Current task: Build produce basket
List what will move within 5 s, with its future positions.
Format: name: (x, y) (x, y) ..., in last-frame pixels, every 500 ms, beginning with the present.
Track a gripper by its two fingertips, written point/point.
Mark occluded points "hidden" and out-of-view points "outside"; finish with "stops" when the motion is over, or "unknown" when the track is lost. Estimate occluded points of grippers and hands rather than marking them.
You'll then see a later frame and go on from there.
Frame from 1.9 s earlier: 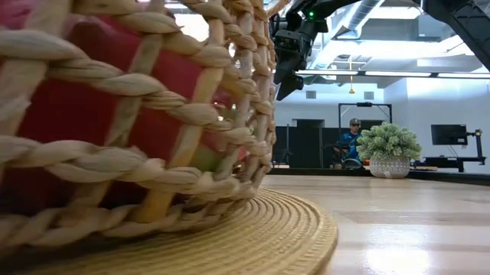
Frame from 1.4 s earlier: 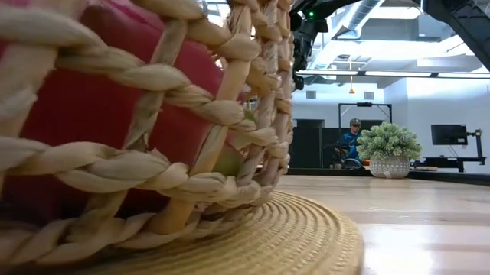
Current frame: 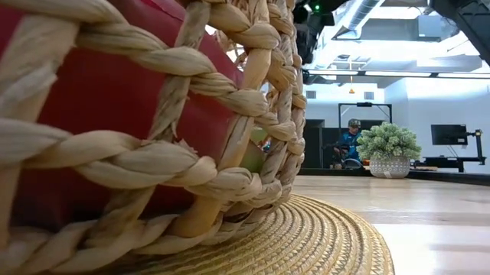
woven basket: (138, 126) (134, 108) (129, 89) (126, 84) (131, 92) (140, 115) (142, 126) stops
red dragon fruit: (119, 113) (116, 87) (112, 60) (111, 50) (112, 67) (117, 102) (119, 116) stops
right gripper: (281, 79)/(285, 96) (282, 75)/(286, 92) (284, 71)/(287, 89) (284, 70)/(287, 88) (284, 70)/(287, 88) (285, 70)/(288, 88) (294, 54)/(297, 73) (311, 26)/(311, 49) (322, 12)/(321, 36) stops

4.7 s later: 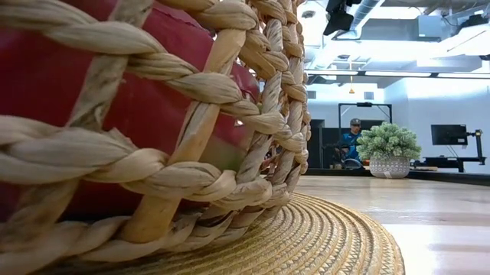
right gripper: (325, 11)/(324, 35) (325, 10)/(323, 35) (325, 10)/(322, 34) (325, 10)/(322, 34) (325, 11)/(323, 35) (322, 2)/(322, 29) (322, 0)/(322, 15) outside outside outside outside

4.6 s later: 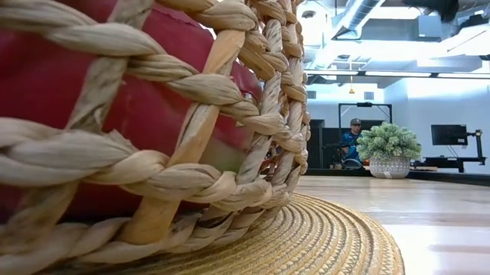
right gripper: outside outside (380, 44)/(373, 73) (376, 64)/(371, 88) (375, 68)/(370, 92) stops

